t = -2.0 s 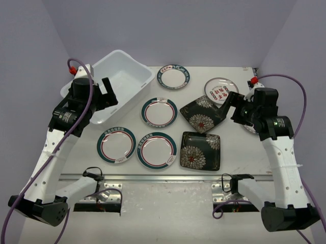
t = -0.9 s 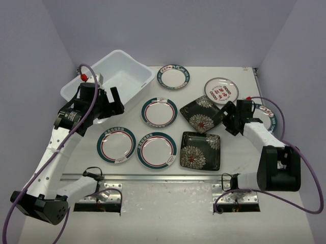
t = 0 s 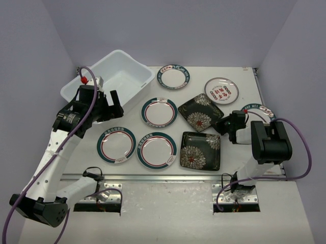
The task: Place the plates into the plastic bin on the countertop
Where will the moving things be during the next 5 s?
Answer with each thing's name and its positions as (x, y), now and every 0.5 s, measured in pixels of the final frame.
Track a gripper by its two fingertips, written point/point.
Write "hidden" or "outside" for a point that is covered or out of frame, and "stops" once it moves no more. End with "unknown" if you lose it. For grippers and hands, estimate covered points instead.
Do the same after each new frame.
black square floral plate: (201, 112) (199, 99) (183, 94) (173, 103) (154, 89) (98, 58) (110, 74) (118, 81) (121, 82) (121, 85) (121, 85)
robot's left gripper: (103, 114)/(122, 111) (110, 111)/(129, 109) (139, 93)/(152, 94) (160, 95)/(163, 95) (157, 89)/(158, 89) (90, 62)/(90, 61) (102, 83)/(102, 82) (110, 88)/(113, 82) (108, 88)/(116, 74) (103, 76)/(114, 63) (100, 112)/(114, 101)
robot's right gripper: (211, 123)/(211, 123) (210, 107)/(210, 107) (199, 97)/(199, 97) (190, 104)/(190, 104) (188, 92)/(193, 98) (204, 94)/(213, 103) (207, 107)/(218, 115) (208, 114)/(219, 121) (213, 127)/(228, 136) (216, 136)/(232, 142) (210, 155)/(215, 158)

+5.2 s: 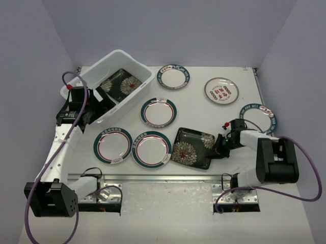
black square floral plate: (193, 148) (193, 143) (191, 130) (184, 120) (183, 112) (148, 80) (111, 66) (116, 82) (119, 83) stops
robot's left gripper: (100, 114)/(115, 105) (113, 110)/(127, 102) (136, 110)/(148, 107) (159, 118)/(168, 118) (169, 106)/(170, 106) (139, 69)/(139, 69) (95, 70)/(96, 70) (107, 82)/(107, 82) (107, 88)/(114, 76) (103, 89)/(114, 77) (105, 94)/(118, 83)
robot's right gripper: (208, 157)/(208, 157) (209, 148)/(209, 148) (208, 140)/(208, 140) (201, 122)/(201, 122) (200, 115)/(202, 118) (206, 111)/(217, 118) (207, 117)/(219, 124) (206, 118)/(219, 125) (202, 125)/(214, 132) (188, 142)/(199, 148) (169, 150)/(175, 151)

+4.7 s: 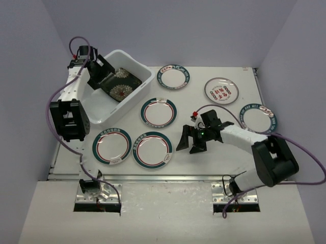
round plate with green and red rim: (152, 150) (156, 151) (164, 145) (161, 139) (147, 103) (115, 75) (116, 80) (119, 84) stops
round plate with green and red rim: (159, 112) (159, 112) (159, 112) (159, 112) (159, 112) (159, 112) (159, 112) (159, 112) (160, 114) (167, 123) (164, 132)
robot's left gripper: (103, 85)/(115, 74) (110, 113)/(123, 103) (120, 121)/(134, 116) (147, 127)/(151, 126) (144, 107)/(144, 107) (97, 77)/(97, 77) (101, 88)/(109, 76) (100, 91)/(111, 80) (108, 115)/(124, 106) (113, 133)/(128, 126) (141, 126)/(148, 123)
robot's right gripper: (177, 149)/(189, 152) (168, 148)/(169, 149) (180, 145)/(180, 145) (178, 136)/(178, 136) (179, 126)/(189, 130) (192, 135)/(204, 140) (194, 142)/(207, 146) (188, 143)/(200, 150) (171, 115)/(175, 120) (179, 125)/(179, 125) (182, 130)/(182, 130)

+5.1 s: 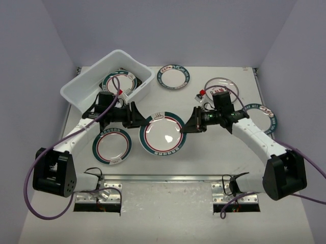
round plate with green and red rim: (162, 134) (157, 108) (113, 80) (118, 82) stops
round plate with green and red rim: (112, 146) (112, 146) (112, 146) (112, 146) (112, 146) (116, 145) (153, 141) (162, 124) (156, 101) (121, 77) (118, 78)
robot's left gripper: (147, 126)/(149, 125) (134, 97)/(134, 97) (101, 85)/(101, 85) (103, 87)/(113, 75) (102, 79)/(114, 67) (107, 97)/(120, 87) (113, 105)/(128, 99) (141, 119)/(149, 116) (147, 106)/(148, 106) (102, 80)/(102, 80) (109, 89)/(115, 79)
robot's right gripper: (180, 131)/(180, 131) (181, 121)/(193, 125) (188, 136)/(200, 140) (177, 145)/(188, 147) (139, 144)/(150, 147) (127, 143)/(127, 143) (167, 145)/(167, 145) (180, 123)/(180, 123) (174, 107)/(180, 113) (187, 120)/(199, 126) (194, 125)/(208, 131)

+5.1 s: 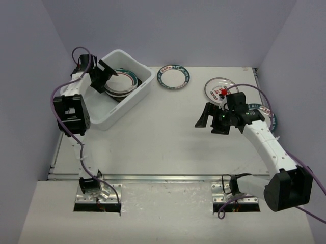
white plate with red characters: (222, 91) (222, 91) (222, 91) (222, 91) (221, 91) (209, 88) (182, 94) (158, 98) (133, 85) (114, 76) (121, 82)
robot's left gripper: (109, 88)/(118, 76) (108, 97)/(120, 86) (106, 74)/(122, 65) (113, 99)/(129, 92) (111, 102)/(127, 95) (114, 102)/(130, 95) (129, 99)/(143, 94) (150, 101)/(154, 99) (116, 85)/(116, 85) (106, 82)/(113, 72) (109, 98)/(121, 87)
robot's right gripper: (196, 126)/(211, 131) (201, 121)/(217, 128) (201, 118)/(209, 130) (214, 102)/(212, 116) (216, 98)/(214, 103) (207, 98)/(207, 98) (192, 99)/(192, 99) (180, 112)/(180, 112) (185, 103)/(193, 113) (187, 115)/(196, 125) (187, 109)/(199, 118)

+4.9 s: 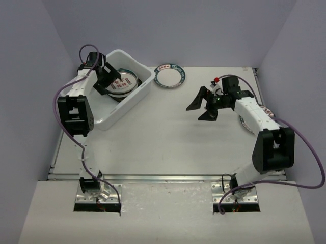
small plate with lettered teal rim: (169, 76) (169, 76) (169, 75) (170, 78) (171, 94) (147, 88) (119, 78) (118, 80) (120, 82) stops
robot's left gripper: (109, 92)/(120, 81) (106, 96)/(119, 86) (119, 90)/(133, 83) (114, 104)/(130, 98) (139, 102)/(152, 98) (153, 97)/(153, 97) (100, 82)/(100, 82) (103, 82)/(112, 69) (106, 97)/(119, 86) (158, 84)/(173, 82) (216, 132)/(228, 128)
robot's right gripper: (188, 110)/(198, 119) (182, 99)/(191, 110) (180, 78)/(182, 86) (184, 89)/(184, 89) (191, 96)/(191, 96) (185, 97)/(191, 104) (195, 109)/(207, 116) (197, 118)/(210, 125) (201, 116)/(216, 122) (215, 108)/(231, 116) (228, 117)/(242, 126)

